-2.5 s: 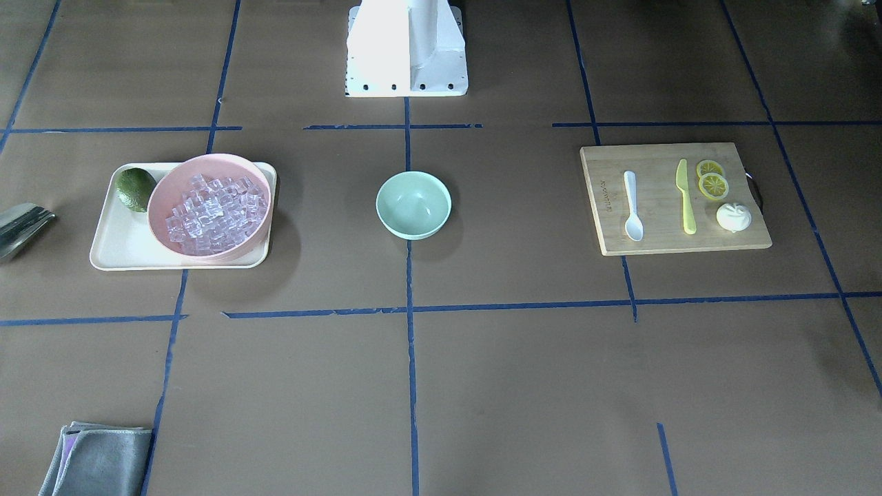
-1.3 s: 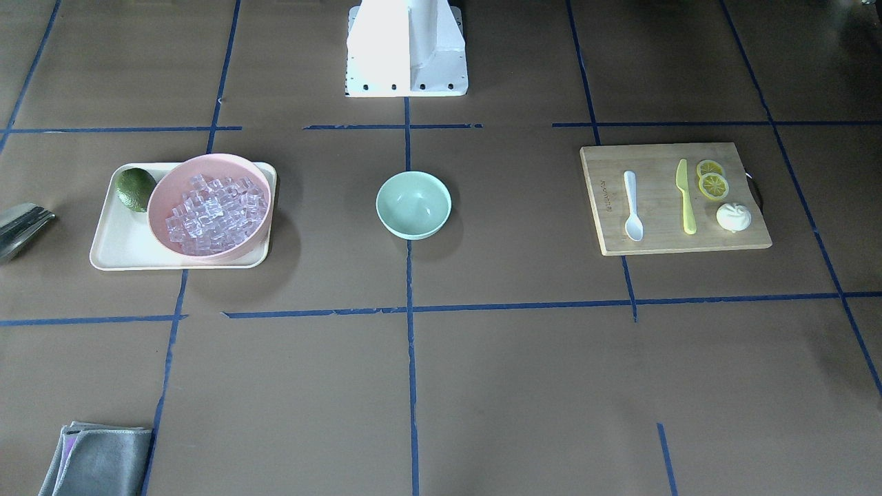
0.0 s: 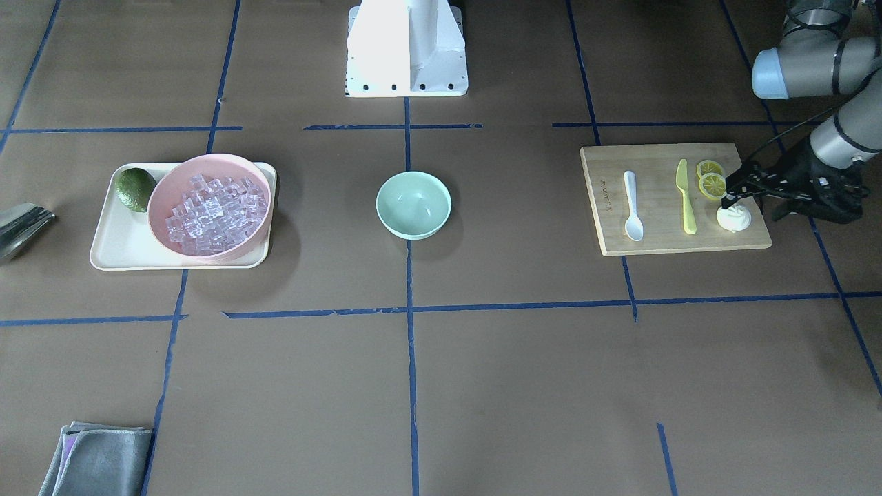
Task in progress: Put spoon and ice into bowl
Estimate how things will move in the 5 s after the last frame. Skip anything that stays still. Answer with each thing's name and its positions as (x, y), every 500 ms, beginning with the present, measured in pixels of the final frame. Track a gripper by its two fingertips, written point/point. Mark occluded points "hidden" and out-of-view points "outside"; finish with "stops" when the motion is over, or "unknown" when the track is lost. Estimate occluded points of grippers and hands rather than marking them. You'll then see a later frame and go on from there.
white plastic spoon: (633, 208) (633, 208) (633, 208) (633, 208) (633, 208) (632, 208) (624, 204) (577, 202) (531, 201) (491, 199) (456, 196)
robot's left gripper: (774, 218)/(727, 207) (703, 216)/(657, 205) (671, 212)/(627, 201) (658, 211)/(616, 201) (651, 213)/(613, 203) (632, 210)/(625, 208) (627, 206)/(620, 204) (596, 208)/(589, 206) (503, 197)/(496, 195) (432, 185)/(425, 182) (433, 184)/(406, 175)

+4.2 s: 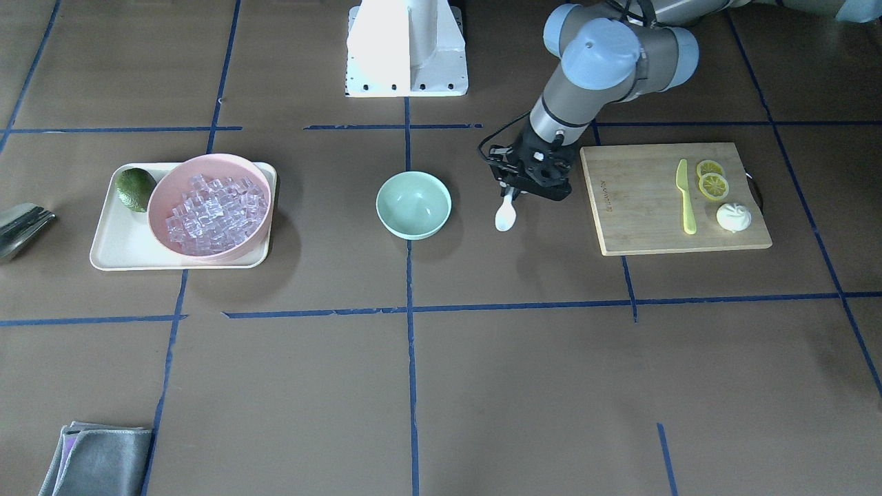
white plastic spoon: (510, 200) (475, 198) (439, 195) (420, 194) stops
robot's left gripper: (461, 190)/(454, 188) (425, 183)/(417, 180) (444, 184)/(403, 171) (534, 202)/(486, 188) (713, 219)/(658, 200) outside outside stops
robot's right gripper: outside outside outside outside outside outside outside outside (85, 176)/(16, 195) (200, 175)/(140, 190) (231, 190)/(178, 206)

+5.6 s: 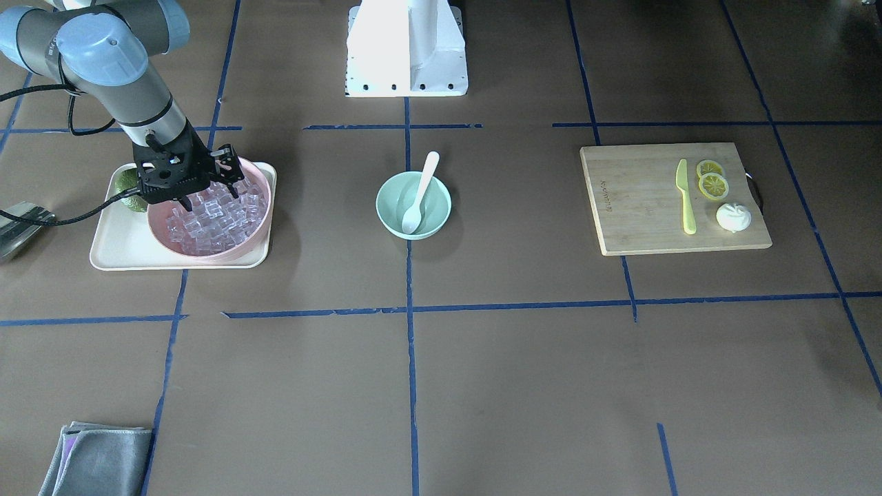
clear ice cube: (215, 209) (215, 209) (215, 209) (215, 209) (216, 206) (227, 201) (283, 189) (356, 186) (378, 192) (398, 198) (409, 209)
robot's right gripper: (234, 199)/(189, 212) (241, 210)/(199, 221) (237, 210)/(195, 221) (236, 210)/(197, 221) (224, 215)/(210, 219) (238, 207)/(224, 211) (293, 196)/(278, 198) (364, 194)/(350, 194) (425, 202)/(411, 200) (419, 212)/(406, 210) (418, 213)/(405, 211)

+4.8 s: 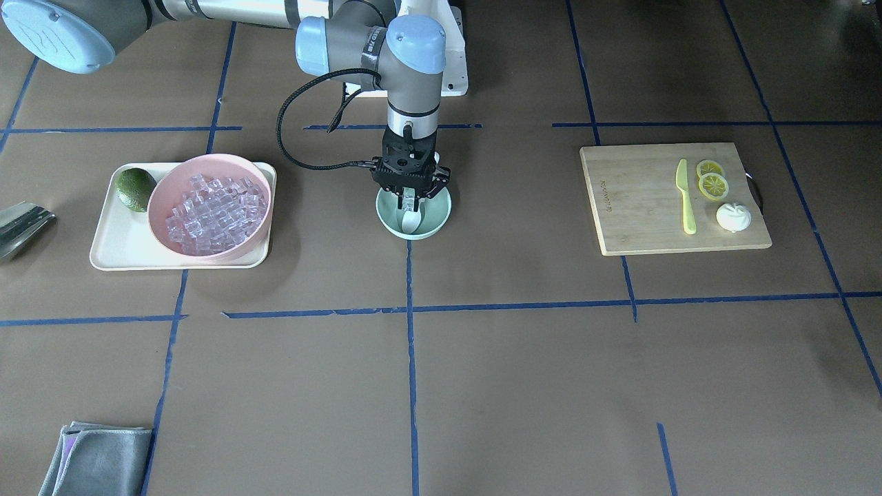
clear ice cube: (409, 201) (408, 221) stops
robot's right gripper: (417, 213)/(404, 211) (429, 213)/(396, 208) (415, 232)/(361, 229) (321, 275)/(260, 277) (162, 298)/(91, 308) outside outside outside stops

